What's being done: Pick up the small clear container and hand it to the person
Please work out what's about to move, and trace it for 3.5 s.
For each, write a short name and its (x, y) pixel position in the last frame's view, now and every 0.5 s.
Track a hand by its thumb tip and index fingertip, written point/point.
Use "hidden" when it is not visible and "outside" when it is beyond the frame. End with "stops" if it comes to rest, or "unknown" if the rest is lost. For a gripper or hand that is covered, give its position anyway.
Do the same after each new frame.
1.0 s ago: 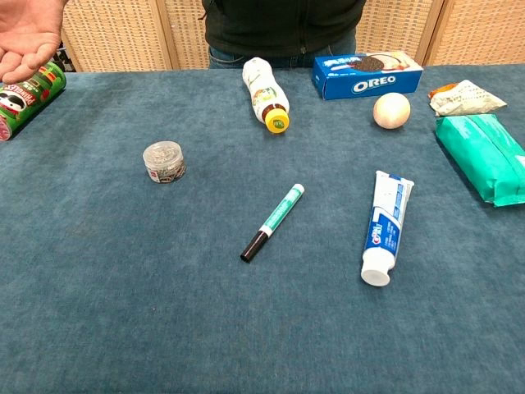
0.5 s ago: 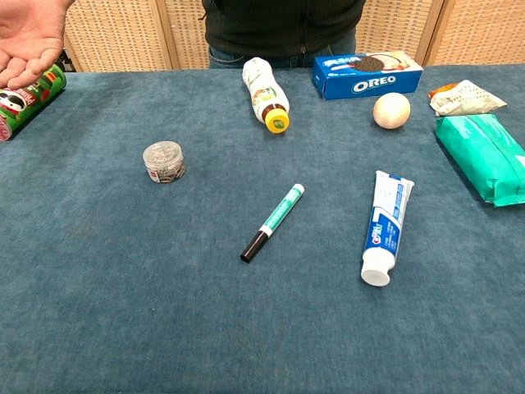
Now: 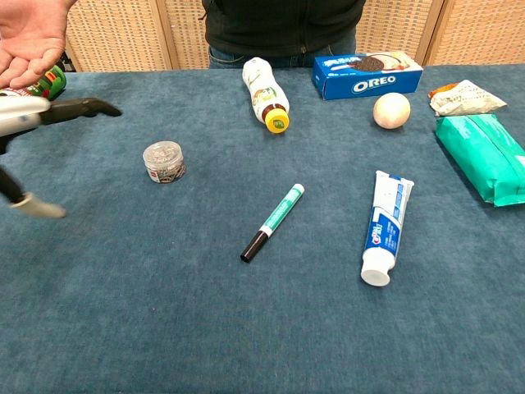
small clear container of paper clips: (164, 162) (164, 162) (164, 161) (162, 156) (163, 135) (77, 39) (5, 29) (11, 48)
white and black robot hand: (64, 213)/(120, 113) (147, 189)/(181, 119) (163, 182)/(183, 143) (161, 171)/(177, 140) (155, 156)/(186, 116) (67, 66)/(103, 15) outside outside

